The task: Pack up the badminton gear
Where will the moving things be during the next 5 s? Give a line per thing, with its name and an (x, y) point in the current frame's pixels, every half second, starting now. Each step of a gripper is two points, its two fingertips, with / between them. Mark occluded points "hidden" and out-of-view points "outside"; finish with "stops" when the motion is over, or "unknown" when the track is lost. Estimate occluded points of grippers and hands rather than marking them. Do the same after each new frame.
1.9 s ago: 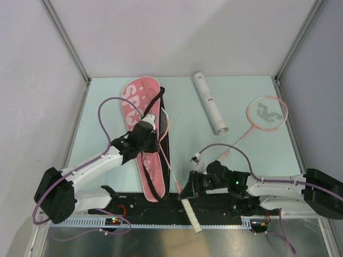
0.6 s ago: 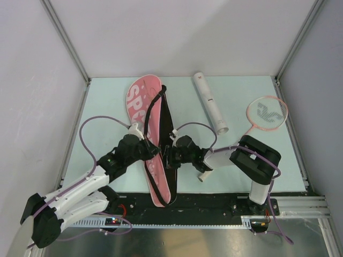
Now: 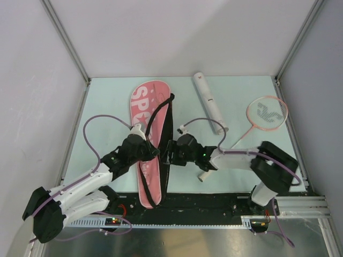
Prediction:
second pink badminton racket: (245, 136) (245, 136) (245, 136) (245, 136) (249, 139) (252, 133) (236, 116) (201, 133) (182, 149) (195, 160) (197, 161)
robot's left gripper: (159, 150)/(159, 150) (157, 151)/(157, 151) (157, 151)/(157, 151) (156, 150)/(156, 150) (156, 150)/(156, 150) (155, 149)/(155, 149) (152, 147)/(152, 147) (153, 145)/(153, 145) (153, 142)/(153, 142) (151, 140)/(151, 140) (152, 139)/(152, 139)
robot's right gripper: (161, 161)/(169, 162) (195, 152)/(204, 159) (217, 153)/(225, 162) (217, 154)/(225, 163) (222, 160)/(223, 160) (226, 156)/(228, 158) (218, 148)/(221, 150) (197, 162)/(200, 161) (198, 189)/(201, 187) (214, 196)/(217, 195) (211, 199)/(215, 197)

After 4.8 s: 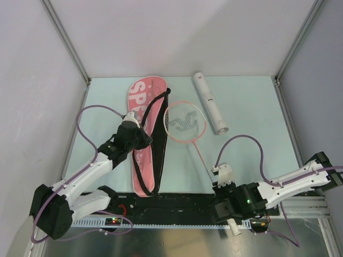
pink racket bag: (148, 133) (149, 135) (151, 137) stops
second pink badminton racket: (204, 164) (184, 155) (166, 147) (161, 143) (162, 141) (161, 140) (161, 140) (156, 140) hidden hidden hidden
robot's left gripper: (151, 139)/(151, 139) (156, 140)/(156, 140) (161, 147)/(161, 147) (159, 150)/(159, 150) (159, 152)/(159, 152) (158, 151)/(158, 151) (158, 152)/(158, 152) (160, 151)/(160, 151) (158, 152)/(158, 152) (157, 151)/(157, 151) (154, 150)/(159, 147)
robot's right gripper: (218, 197)/(222, 195) (197, 191)/(201, 190) (178, 176)/(181, 175) (166, 164)/(169, 164) (163, 165)/(170, 165) (171, 176)/(180, 174) (177, 180)/(180, 179) (161, 176)/(162, 176) (155, 175)/(156, 175) (153, 171)/(155, 172) (160, 168)/(166, 169)

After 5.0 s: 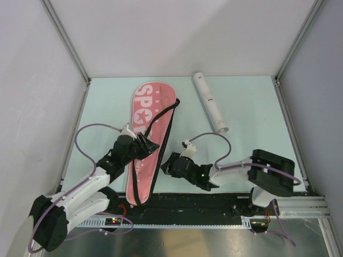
pink racket bag: (151, 138) (151, 138) (151, 138) (151, 138) (161, 132) (181, 118) (171, 132) (168, 143) (173, 145) (178, 147) (178, 147)
robot's left gripper: (153, 149)/(159, 145) (137, 144)/(153, 141) (132, 147)/(148, 146) (130, 147)/(146, 146) (126, 143)/(143, 140) (118, 130)/(134, 121) (96, 126)/(107, 111) (99, 141)/(108, 124) (100, 146)/(110, 130) (106, 147)/(115, 133) (115, 140)/(115, 139)
robot's right gripper: (162, 166)/(169, 167) (165, 147)/(177, 149) (158, 143)/(168, 146) (161, 144)/(161, 144) (170, 134)/(170, 134) (189, 122)/(189, 122) (181, 136)/(181, 136) (177, 154)/(177, 154) (184, 158)/(184, 158) (191, 158)/(191, 158) (190, 161)/(191, 159)

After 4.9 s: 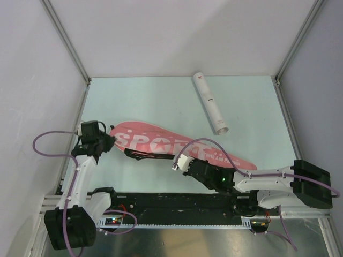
pink racket bag: (178, 147) (179, 149) (179, 149) (177, 148) (175, 148) (175, 147) (175, 145) (173, 145) (172, 144) stops
robot's left gripper: (114, 141)/(115, 139) (116, 140)/(116, 140) (115, 143)/(115, 143) (114, 143)/(114, 143) (110, 145)/(110, 145) (107, 146)/(107, 146) (109, 145)/(109, 145) (106, 147)/(106, 147) (104, 147)/(104, 147) stops
robot's right gripper: (190, 160)/(191, 159) (172, 169)/(178, 159) (153, 179)/(158, 170) (152, 165)/(160, 154) (163, 162)/(163, 162) (170, 150)/(170, 150) (172, 132)/(172, 132) (184, 125)/(187, 121) (201, 125)/(205, 121) (216, 126)/(221, 124) (231, 124)/(237, 122)

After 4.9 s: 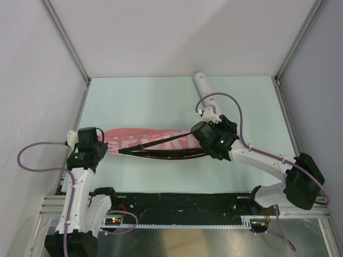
robot's left gripper: (103, 147)/(103, 147) (103, 148)/(103, 148) (102, 148)/(102, 148) (102, 150)/(102, 150) (103, 150)/(103, 150) (105, 151)/(105, 151) (107, 151)/(107, 151) (109, 153)/(109, 153) (110, 155)/(110, 155) (110, 155)/(110, 155) (107, 156)/(107, 156)
robot's right gripper: (231, 125)/(236, 123) (241, 117)/(248, 116) (229, 118)/(236, 115) (213, 135)/(222, 130) (189, 134)/(199, 131) (146, 165)/(153, 159) (132, 169)/(138, 164) (125, 165)/(131, 160) (125, 163)/(130, 159) (127, 160)/(127, 160) (133, 161)/(133, 161)

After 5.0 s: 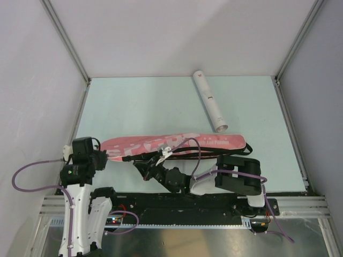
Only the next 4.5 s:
pink racket bag: (173, 147) (171, 147) (171, 148) (169, 150) (166, 147) (164, 141) (162, 132) (158, 133) (155, 137) (155, 137)
robot's left gripper: (107, 156)/(107, 156) (103, 155)/(103, 155) (102, 155)/(102, 155) (96, 150)/(96, 150) (86, 147)/(86, 147) (85, 139)/(85, 139) (90, 121)/(90, 121) (90, 118)/(97, 107) (103, 111)/(118, 102) (126, 121)/(141, 126)
robot's right gripper: (135, 161)/(135, 161) (157, 163)/(157, 163) (186, 164)/(186, 164) (224, 160)/(224, 160) (244, 154)/(244, 154) (245, 149)/(245, 149) (241, 148)/(241, 148) (226, 148)/(234, 151) (217, 147)/(235, 149) (226, 141)/(242, 141)

